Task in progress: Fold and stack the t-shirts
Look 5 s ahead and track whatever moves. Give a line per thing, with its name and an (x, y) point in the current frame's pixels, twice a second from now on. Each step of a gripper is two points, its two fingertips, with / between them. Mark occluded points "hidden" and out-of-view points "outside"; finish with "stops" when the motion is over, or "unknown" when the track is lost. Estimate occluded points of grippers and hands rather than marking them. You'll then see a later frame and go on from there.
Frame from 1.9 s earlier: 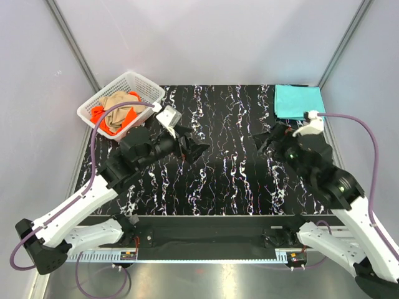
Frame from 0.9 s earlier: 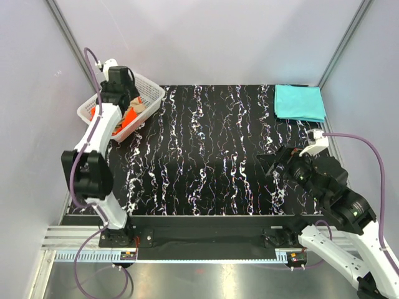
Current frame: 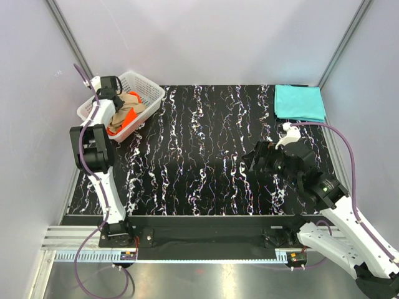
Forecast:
tan t-shirt: (123, 110) (144, 93) (191, 119) (209, 162) (211, 169) (211, 169) (211, 151) (216, 140) (220, 163) (221, 177) (220, 178)
robot's left gripper: (115, 108)/(115, 108) (145, 75)/(145, 75) (175, 79)/(175, 79) (166, 163)/(177, 160) (183, 180)/(194, 181) (196, 179)/(205, 181) (180, 133)/(180, 133) (146, 120)/(147, 120) (164, 141)/(164, 141) (168, 165)/(183, 166) (186, 178)/(197, 183)
robot's right gripper: (243, 156)/(263, 157) (240, 155)/(259, 156) (246, 156)/(265, 157) (243, 168)/(261, 172) (243, 158)/(255, 163) (243, 177)/(255, 181) (258, 164)/(258, 164) (288, 124)/(288, 124) (281, 135)/(281, 135) (261, 152)/(261, 152) (259, 157)/(259, 157)

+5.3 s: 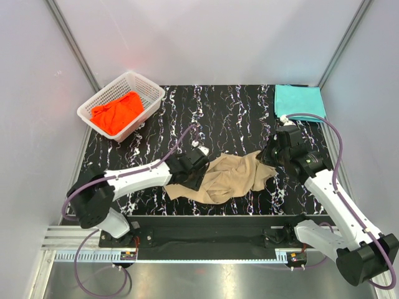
tan t-shirt: (220, 178) (220, 178) (221, 178) (221, 178) (221, 178) (221, 178) (218, 168) (212, 150) (213, 153) (218, 168) (223, 182)
robot's left gripper: (186, 181)/(197, 186) (167, 169)/(168, 169) (179, 171)/(191, 175) (228, 185)/(235, 195) (229, 187)/(236, 196) (233, 190)/(234, 191) (215, 170)/(215, 170) (124, 117)/(124, 117) (126, 132)/(126, 132) (152, 174)/(152, 174) (156, 175)/(156, 175)
robot's right gripper: (258, 157)/(258, 157) (261, 156)/(261, 156) (260, 157)/(260, 157) (260, 161)/(260, 161) (260, 160)/(260, 160) (261, 160)/(261, 160) (262, 158)/(262, 158) (289, 124)/(289, 124) (276, 151)/(276, 151) (254, 157)/(264, 163) (264, 162)/(271, 166)

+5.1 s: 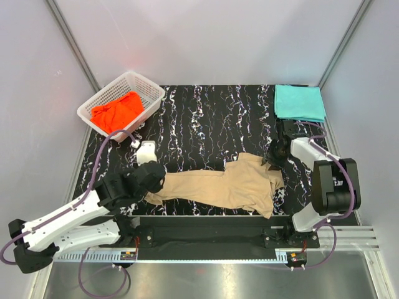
tan t-shirt: (224, 186) (225, 184) (225, 177) (219, 147) (227, 139) (235, 182) (229, 196) (213, 180) (207, 166) (199, 116) (206, 120)
robot's left gripper: (158, 175)/(158, 175) (158, 174)/(158, 174) (151, 163)/(151, 163) (140, 141)/(140, 141) (83, 88)/(83, 88) (69, 122)/(69, 122) (114, 96)/(114, 96) (136, 129)/(136, 129) (135, 116)/(135, 116) (105, 79)/(105, 79) (64, 84)/(64, 84)
robot's right gripper: (262, 165)/(269, 168) (262, 165)/(264, 166) (269, 141)/(269, 141) (274, 131)/(274, 131) (357, 87)/(357, 87) outside (338, 59)/(338, 59) (268, 97)/(268, 97) (256, 86)/(256, 86) (294, 43)/(294, 43) (350, 78)/(350, 78)

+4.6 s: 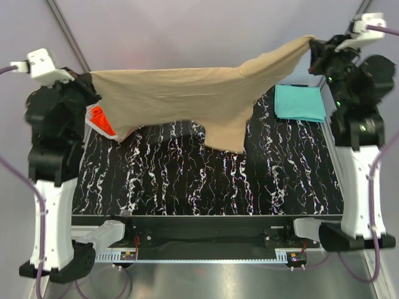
tan t-shirt: (196, 97) (210, 129) (224, 178) (211, 181) (205, 169) (201, 163) (200, 167) (200, 172) (200, 174) (201, 176) (201, 177)
robot's left gripper: (89, 72)/(89, 72) (50, 86)/(50, 86) (64, 87)/(64, 87) (131, 114)/(131, 114) (129, 118)/(129, 118) (127, 114)/(127, 114) (126, 118)/(126, 118) (124, 128)/(124, 128) (121, 134)/(121, 134) (121, 147)/(121, 147) (114, 152)/(119, 150)
robot's right gripper: (313, 40)/(313, 40) (370, 92)/(370, 92) (378, 77)/(378, 77) (268, 94)/(268, 94) (251, 90)/(251, 90) (258, 102)/(258, 102) (262, 121)/(262, 121) (262, 145)/(262, 145) (262, 152)/(262, 152) (262, 168)/(262, 168) (260, 175)/(260, 175)

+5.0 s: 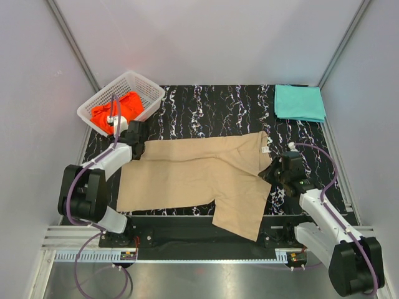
robot's left gripper: (113, 153)/(119, 150) (109, 156)/(118, 150) (143, 150)/(154, 147) (150, 147)/(161, 145) (149, 152)/(160, 149) (148, 151)/(160, 148) stops
robot's right gripper: (260, 175)/(260, 175) (260, 169)/(265, 172) (258, 146)/(265, 150) (259, 133)/(266, 136) (268, 135)/(268, 135) (266, 128)/(270, 130) (262, 126)/(266, 129) (257, 133)/(262, 135) (261, 133)/(264, 134) (269, 134)/(269, 134) (269, 133)/(270, 134)

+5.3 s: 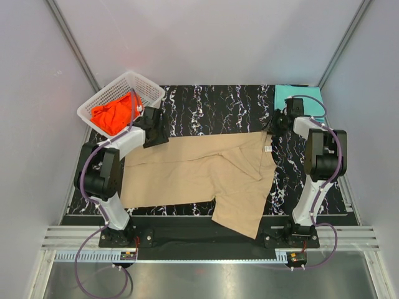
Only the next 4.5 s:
tan t-shirt: (203, 174) (203, 174) (204, 174) (204, 174) (204, 174) (207, 174) (214, 172) (218, 171) stops
robot's left gripper: (152, 145)/(164, 141) (153, 141)/(166, 139) (146, 135)/(159, 132) (146, 138)/(159, 136) (151, 140)/(164, 138) (152, 140)/(165, 138) (144, 140)/(156, 138) (141, 148)/(148, 146) (142, 153)/(148, 151) (145, 152)/(145, 152)
robot's right gripper: (263, 130)/(267, 133) (266, 134)/(268, 136) (278, 136)/(278, 136) (278, 137)/(282, 139) (265, 135)/(271, 138) (272, 143)/(272, 143) (284, 144)/(284, 144) stops

